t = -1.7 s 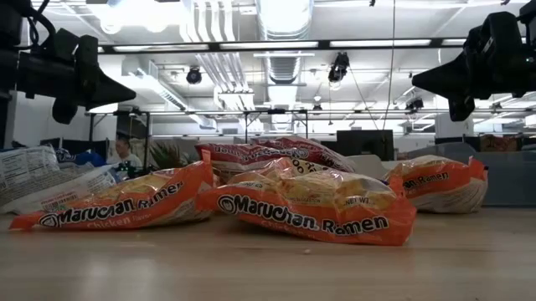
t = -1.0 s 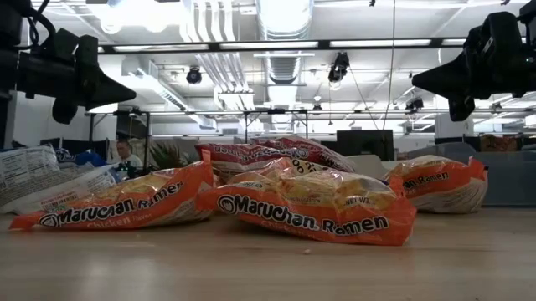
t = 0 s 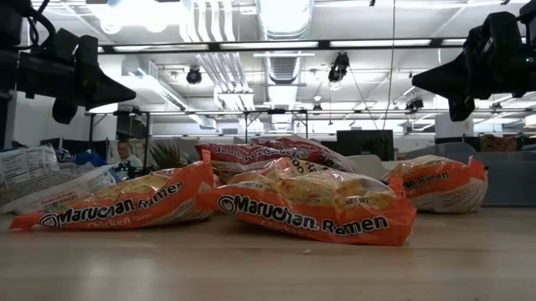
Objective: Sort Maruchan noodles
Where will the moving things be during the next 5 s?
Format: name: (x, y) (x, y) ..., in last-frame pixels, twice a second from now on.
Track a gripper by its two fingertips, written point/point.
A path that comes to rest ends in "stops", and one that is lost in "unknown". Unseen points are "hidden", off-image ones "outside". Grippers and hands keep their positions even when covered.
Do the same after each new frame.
red ramen packet: (303, 161) (303, 161) (303, 161) (303, 161) (303, 161) (303, 161) (303, 161) (300, 165) (294, 171) (291, 173) (304, 147)
red ramen packet: (253, 163) (253, 163) (253, 163) (253, 163) (253, 163) (253, 163) (253, 163) (246, 164) (235, 165) (230, 166) (230, 166)
robot's left gripper: (135, 96)/(135, 96) (136, 93)/(136, 93) (144, 36)/(144, 36) outside (225, 81)/(225, 81) (277, 113)/(277, 113) (319, 122)/(319, 122) (327, 144)/(328, 150) (295, 155)/(290, 168) (288, 162)/(286, 172) (304, 141)/(304, 142)
robot's right gripper: (414, 94)/(414, 95) (414, 94)/(414, 95) (412, 69)/(412, 70) (414, 42)/(413, 43) (412, 92)/(412, 92) (411, 37)/(411, 38) (414, 8)/(414, 9) (413, 9)/(413, 9) (412, 15)/(412, 16) (411, 23)/(411, 24) (411, 27)/(411, 28)

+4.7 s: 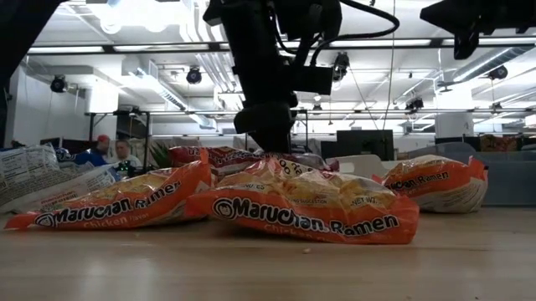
red ramen packet: (291, 173) (312, 130) (279, 120) (263, 126) (260, 142) hidden hidden hidden hidden hidden hidden
robot's left gripper: (288, 165)/(287, 168) (313, 107)/(313, 107) (285, 87)/(285, 87) (257, 121)/(257, 121) (262, 135)/(262, 135) (265, 142)/(265, 142) (275, 132)/(277, 131) (282, 114)/(281, 112) (264, 80)/(263, 79) (240, 24)/(240, 22) (229, 25)/(229, 23)
robot's right gripper: (411, 27)/(411, 28) (411, 27)/(411, 28) (411, 27)/(411, 28) (411, 30)/(411, 31) (411, 31)/(411, 31) (412, 33)/(411, 34) (412, 34)/(411, 35) (407, 53)/(407, 55) (392, 30)/(391, 31) (357, 23)/(357, 24) (377, 59)/(377, 60)

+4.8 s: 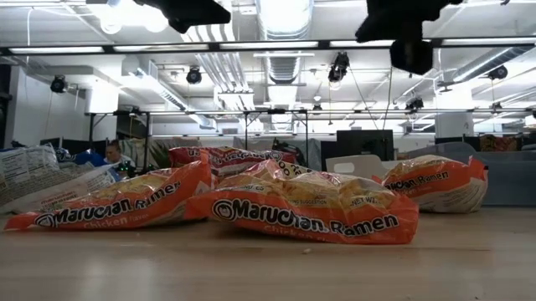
orange chicken ramen packet: (435, 184) (435, 184) (435, 184) (429, 184) (406, 186) (355, 146) (345, 172) (345, 172) (345, 172) (346, 171) (351, 166)
robot's left gripper: (229, 20)/(229, 18) (229, 30)/(229, 28) (227, 36)/(227, 34) (227, 36)/(227, 34) (227, 36)/(227, 34) (230, 29)/(230, 28) (232, 20)/(232, 18) (231, 21)/(231, 19) (230, 24)/(230, 23) stops
robot's right gripper: (357, 38)/(358, 39) (407, 84)/(408, 85) (427, 127)/(436, 134) (410, 184)/(431, 182) (390, 195)/(391, 195) (348, 121)/(348, 121) (345, 59)/(345, 59) (339, 86)/(347, 93) (314, 136)/(339, 145) (324, 176)/(349, 174) (334, 177)/(338, 177)

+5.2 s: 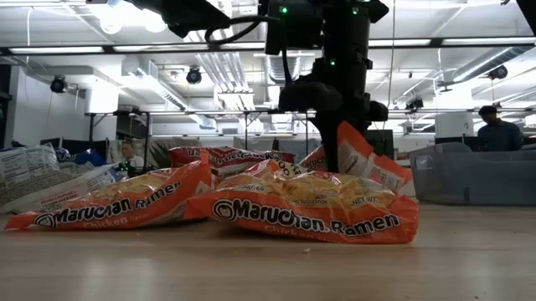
orange chicken ramen packet: (353, 164) (337, 94) (335, 95) (341, 119) (347, 142) (353, 166) stops
robot's left gripper: (230, 26)/(230, 24) (229, 24)/(229, 23) (227, 23)/(227, 21) (227, 24)/(226, 22) (228, 22)/(227, 21) (227, 23)/(227, 21) (237, 51)/(237, 49) (237, 107)/(237, 107) (157, 160)/(159, 162) (164, 171)/(175, 178) (156, 193)/(165, 204)
robot's right gripper: (335, 173)/(336, 173) (325, 92)/(325, 93) (328, 93)/(328, 93) (359, 123)/(359, 124) (358, 151)/(359, 152) (354, 147)/(361, 155) (349, 89)/(354, 102) (356, 49)/(354, 68) (362, 47)/(358, 64) stops

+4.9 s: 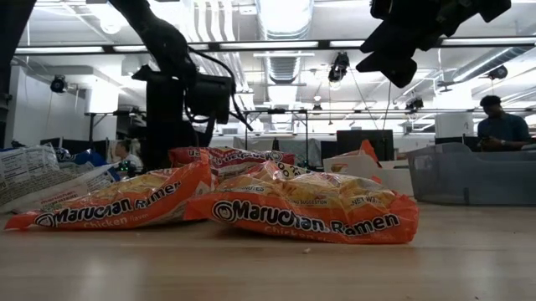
blue soy sauce ramen packet: hidden (161, 182) (181, 160) (215, 122) (249, 84) (264, 79) (344, 80) (438, 91) (449, 89) (455, 102) (471, 134)
robot's left gripper: (157, 190)/(166, 201) (160, 192)/(160, 193) (188, 122)/(188, 122) (234, 43)/(234, 43) (256, 51)/(256, 51) (258, 43)/(256, 39) (237, 37)/(237, 34) (223, 45)/(228, 46) (224, 55)/(229, 57) stops
robot's right gripper: (361, 49)/(357, 64) (361, 50)/(357, 65) (347, 59)/(346, 72) (302, 56)/(300, 72) (272, 52)/(271, 62) (276, 62)/(276, 62) (345, 63)/(345, 63) (436, 71)/(437, 72) (436, 75)/(438, 75) (453, 87)/(454, 87) (475, 119)/(477, 119)

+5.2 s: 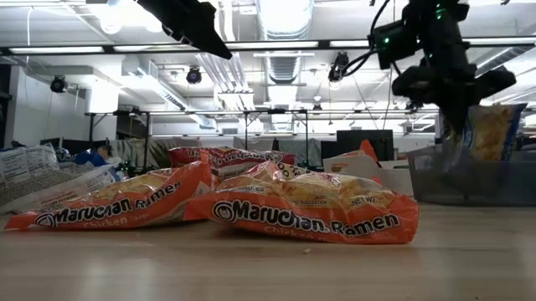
blue soy sauce ramen packet: (477, 146) (460, 150) (459, 158) (462, 167) (465, 174) stops
robot's left gripper: (225, 55)/(230, 56) (225, 55)/(230, 57) (223, 58)/(228, 60) (219, 80)/(218, 80) (221, 105)/(222, 102) (214, 125)/(219, 123) (212, 156)/(221, 153) (216, 186)/(228, 186) (219, 190)/(224, 191) (222, 186)/(222, 186) (231, 163)/(231, 163)
robot's right gripper: (460, 133)/(462, 133) (404, 126)/(418, 129) (443, 107)/(450, 106) (393, 120)/(393, 120) (316, 49)/(316, 49) (327, 73)/(327, 73) (329, 79)/(329, 79) (329, 79)/(329, 79) (330, 80)/(330, 80) (331, 83)/(331, 83) (331, 81)/(331, 86)

